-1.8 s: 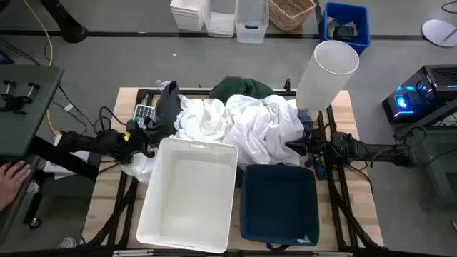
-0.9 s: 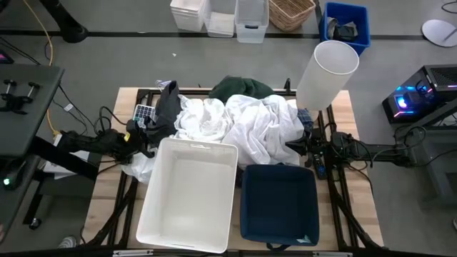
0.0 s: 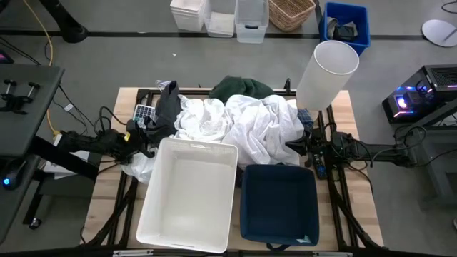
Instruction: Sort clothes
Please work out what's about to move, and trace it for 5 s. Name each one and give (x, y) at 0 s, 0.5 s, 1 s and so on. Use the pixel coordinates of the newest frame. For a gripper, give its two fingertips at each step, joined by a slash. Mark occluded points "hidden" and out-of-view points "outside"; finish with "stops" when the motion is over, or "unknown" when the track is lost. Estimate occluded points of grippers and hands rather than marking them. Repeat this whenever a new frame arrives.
crumpled white garment: (203, 121) (203, 121) (203, 121) (203, 121) (203, 122) (203, 123) (200, 108) (183, 104) (187, 162) (199, 185) (201, 191)
left gripper: (166, 136)/(164, 138) (164, 131)/(164, 136) (175, 121)/(175, 127) (217, 96)/(216, 106) (207, 111)/(201, 126) (204, 118)/(202, 124) (196, 103)/(195, 107) (161, 106)/(160, 110) (179, 156)/(177, 159) (195, 160)/(185, 169) (185, 148)/(168, 160)

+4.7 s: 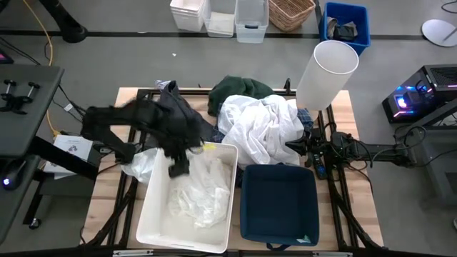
crumpled white garment: (201, 191) (201, 191) (201, 191) (201, 191) (201, 191) (202, 192) (202, 193) (207, 194) stops
small white cloth: (143, 165) (143, 165) (143, 165) (143, 165) (143, 165) (143, 167) (143, 167) (144, 169) (144, 169) (154, 145) (195, 37)
white plastic bin: (189, 194) (189, 194) (189, 194) (189, 194) (189, 194) (190, 196) (191, 197) (197, 198) stops
left gripper: (194, 153)/(178, 166) (179, 145)/(162, 157) (164, 137)/(147, 147) (159, 139)/(141, 148) (158, 144)/(139, 151) (160, 150)/(139, 153) (161, 152)/(142, 153) (163, 159)/(149, 155) (158, 159)/(152, 157) (164, 118)/(161, 119) (159, 47)/(158, 51)

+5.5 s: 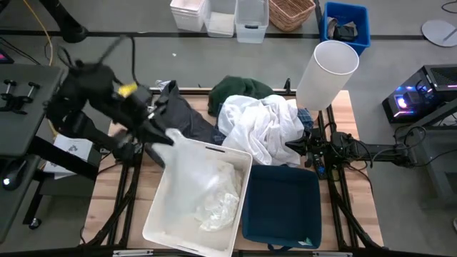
small white cloth: (184, 170) (216, 156) (202, 177) (199, 186) (202, 190) (206, 193) stops
large white shirt: (261, 130) (261, 130) (261, 130) (261, 130) (261, 130) (261, 130) (261, 130) (262, 131) (264, 132) (253, 107) (175, 132)
left gripper: (174, 142)/(172, 145) (196, 156)/(195, 159) (191, 156)/(194, 168) (206, 144)/(207, 160) (227, 130)/(224, 147) (248, 116)/(241, 134) (253, 119)/(243, 135) (248, 128)/(246, 131) (253, 119)/(251, 122) (230, 81)/(229, 85) (147, 109)/(144, 113)

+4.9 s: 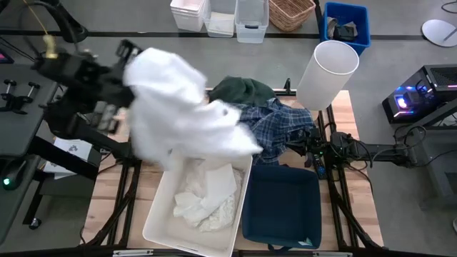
large white shirt: (182, 114) (169, 163) (185, 176) (200, 189) (207, 196) (207, 196) (207, 196) (203, 198) (202, 202) stops
left gripper: (146, 91)/(144, 96) (156, 142)/(152, 146) (178, 158)/(169, 165) (200, 174)/(187, 184) (206, 166)/(193, 179) (209, 134)/(199, 151) (217, 126)/(214, 142) (214, 138)/(211, 143) (209, 168)/(204, 173) (206, 184)/(196, 192) (192, 137)/(180, 149)

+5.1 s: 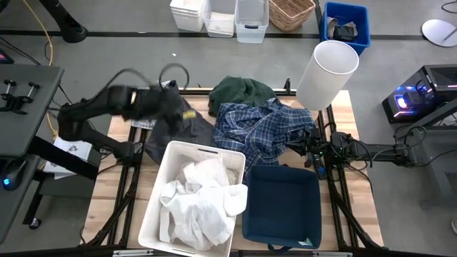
dark gray garment: (179, 128) (179, 128) (179, 128) (180, 130) (181, 130) (189, 103) (224, 75) (259, 161) (278, 182) (291, 176) (289, 197)
left gripper: (187, 119)/(176, 133) (179, 98)/(169, 115) (179, 103)/(167, 119) (176, 111)/(172, 117) (177, 109)/(175, 112) (185, 81)/(183, 85) (207, 70)/(206, 74) (247, 132)/(245, 136) (270, 151)/(268, 154) (280, 153)/(276, 158) (285, 176)/(276, 182)

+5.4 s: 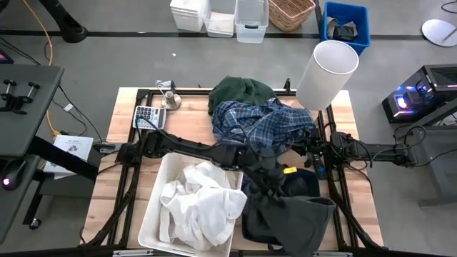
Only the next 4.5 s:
blue plaid shirt: (263, 130) (263, 130) (263, 130) (260, 131) (266, 119) (279, 96) (287, 131) (294, 180) (292, 204) (290, 207)
left gripper: (288, 193)/(276, 202) (279, 163)/(265, 174) (265, 133)/(253, 148) (255, 127)/(249, 138) (249, 118)/(246, 124) (241, 96)/(239, 101) (262, 126)/(260, 130) (289, 168)/(287, 172) (287, 195)/(283, 199) (280, 198)/(268, 207)

